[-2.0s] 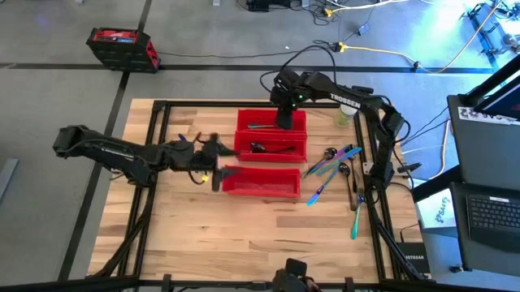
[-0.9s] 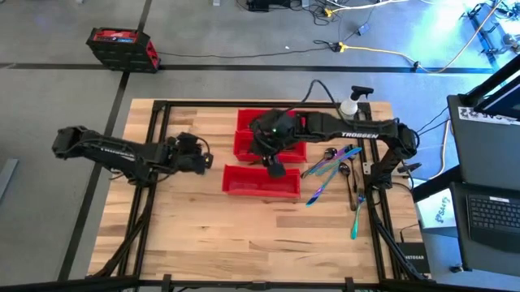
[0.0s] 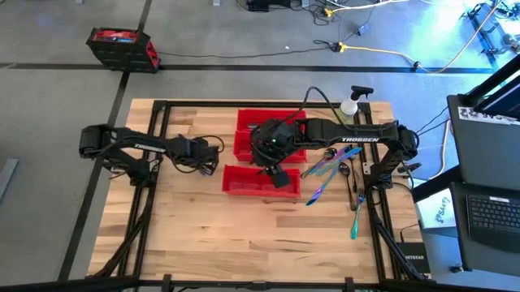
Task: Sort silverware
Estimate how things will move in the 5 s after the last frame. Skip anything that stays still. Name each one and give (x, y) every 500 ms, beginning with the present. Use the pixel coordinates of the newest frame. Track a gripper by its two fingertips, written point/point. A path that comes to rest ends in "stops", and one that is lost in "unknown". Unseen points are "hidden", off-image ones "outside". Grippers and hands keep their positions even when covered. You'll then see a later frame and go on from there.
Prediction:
iridescent knife: (192, 154) hidden hidden hidden hidden hidden hidden hidden (213, 228) (214, 230) (216, 233)
robot's left gripper: (199, 160)/(199, 160) (199, 158)/(199, 158) (192, 157)/(192, 157) (193, 157)/(193, 157) (194, 158)/(194, 158) (194, 158)/(194, 158) (194, 165)/(194, 165) (196, 179)/(196, 179) (203, 214)/(203, 214) (208, 253)/(208, 253) (189, 257)/(189, 257)
robot's right gripper: (255, 174)/(251, 165) (259, 176)/(256, 167) (259, 175)/(255, 167) (258, 175)/(254, 166) (258, 175)/(254, 166) (258, 175)/(254, 166) (258, 175)/(254, 166) (260, 177)/(257, 168) (261, 177)/(258, 168) (262, 185)/(259, 176) (243, 212)/(237, 205)

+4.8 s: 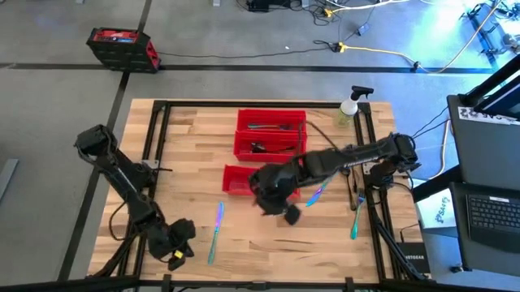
iridescent knife: (216, 233) (216, 233) (216, 233) (219, 237) (225, 243) (230, 250) (229, 248) (228, 248) (228, 248) (231, 246) (235, 244)
robot's left gripper: (193, 256)/(193, 256) (180, 256)/(180, 256) (181, 260)/(181, 260) (184, 257)/(184, 257) (186, 256)/(186, 256) (186, 255)/(186, 255) (186, 255)/(186, 255) (188, 253)/(188, 253) (191, 249)/(191, 249) stops
robot's right gripper: (261, 214)/(254, 206) (226, 217)/(226, 216) (217, 217)/(217, 217) (215, 223)/(215, 223) (227, 229)/(227, 229) (233, 241)/(233, 241) (227, 245)/(224, 241) (232, 246)/(220, 242) (226, 242)/(219, 238) (235, 236)/(231, 233) (244, 236)/(241, 234)

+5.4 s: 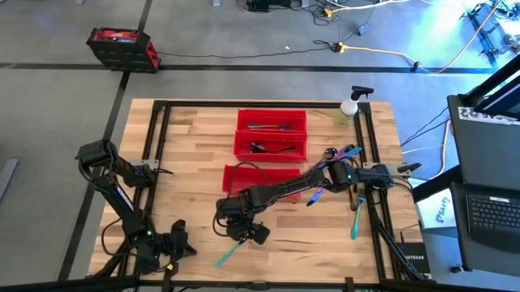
robot's left gripper: (197, 254)/(197, 254) (218, 253)/(217, 265) (228, 257)/(228, 266) (230, 262)/(231, 270) (228, 257)/(229, 265) (226, 250)/(229, 266) (226, 249)/(229, 266) (226, 248)/(229, 264) (226, 239)/(232, 254) (226, 238)/(231, 253) (226, 235)/(231, 248)
robot's right gripper: (242, 240)/(235, 235) (251, 251)/(250, 251) (270, 249)/(270, 249) (262, 241)/(262, 240) (256, 236)/(256, 236) (252, 232)/(252, 232) (254, 233)/(254, 232) (256, 232)/(256, 232) (253, 230)/(253, 230) stops

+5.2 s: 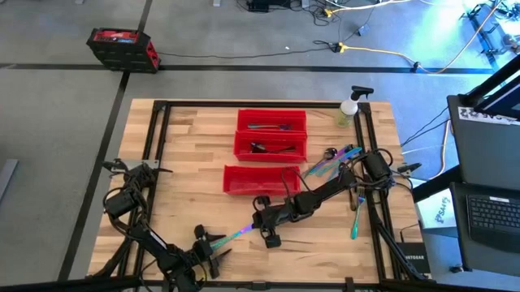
iridescent knife: (236, 234) (236, 234) (236, 235) (237, 236) (237, 237) (237, 238) (240, 241) (248, 242) (261, 232) (275, 219) (269, 189)
robot's left gripper: (225, 234)/(230, 246) (225, 234)/(230, 246) (226, 236)/(229, 242) (227, 239)/(228, 242) (227, 239)/(228, 241) (229, 242)/(230, 243) (231, 246)/(232, 247) (241, 246)/(241, 248) (252, 238)/(253, 239) (266, 224)/(267, 226) (263, 191)/(264, 192)
robot's right gripper: (255, 228)/(255, 228) (255, 228)/(255, 228) (255, 228)/(255, 228) (254, 229)/(254, 229) (254, 230)/(254, 230) (250, 225)/(248, 219) (245, 217)/(244, 211) (250, 209)/(248, 202) (273, 202)/(271, 195) (293, 193)/(291, 186) (295, 189)/(294, 183)

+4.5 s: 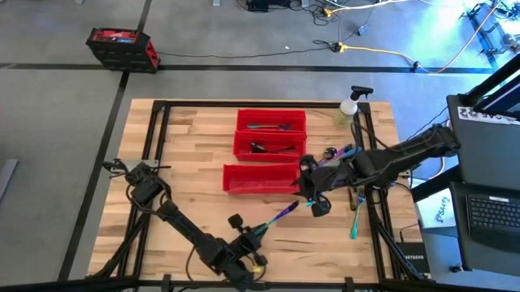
iridescent knife: (275, 219) (269, 189) (264, 175) (269, 163) (276, 149) (280, 132) (277, 127) (277, 131) (277, 153) (271, 170) (259, 181)
robot's left gripper: (266, 224)/(267, 226) (263, 191)/(264, 192) (256, 175)/(257, 176) (263, 160)/(263, 162) (269, 145)/(268, 147) (270, 129)/(270, 130) (267, 124)/(267, 125) (266, 130)/(266, 131) (268, 154)/(268, 156) (263, 169)/(264, 171) (253, 180)/(253, 182)
robot's right gripper: (293, 193)/(291, 186) (295, 189)/(294, 183) (301, 163)/(301, 156) (298, 144)/(299, 137) (302, 128)/(304, 122) (307, 123)/(310, 118) (308, 118)/(311, 112) (308, 118)/(311, 113) (314, 138)/(316, 135) (330, 158)/(332, 153) (332, 164)/(335, 159)

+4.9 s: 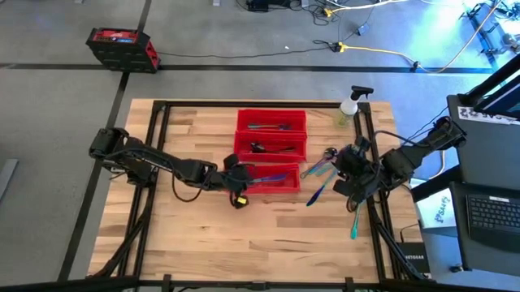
iridescent blue knife: (338, 161) (338, 161) hidden (338, 161) (338, 161) (338, 161) (337, 161) (337, 161) (337, 159) (336, 156) (310, 164)
robot's left gripper: (254, 179)/(254, 181) (252, 176)/(253, 179) (263, 164)/(264, 171) (268, 160)/(270, 167) (267, 161)/(269, 167) (266, 161)/(268, 168) (266, 158)/(268, 165) (265, 158)/(268, 165) (265, 158)/(267, 164) (265, 156)/(267, 163) (262, 167)/(264, 174)
robot's right gripper: (332, 162)/(334, 157) (331, 161)/(335, 151) (337, 179)/(336, 164) (338, 166)/(336, 154) (341, 168)/(338, 157) (344, 169)/(341, 159) (344, 166)/(342, 156) (343, 163)/(342, 160) (344, 162)/(344, 160) (346, 157)/(346, 156) (308, 168)/(308, 167)

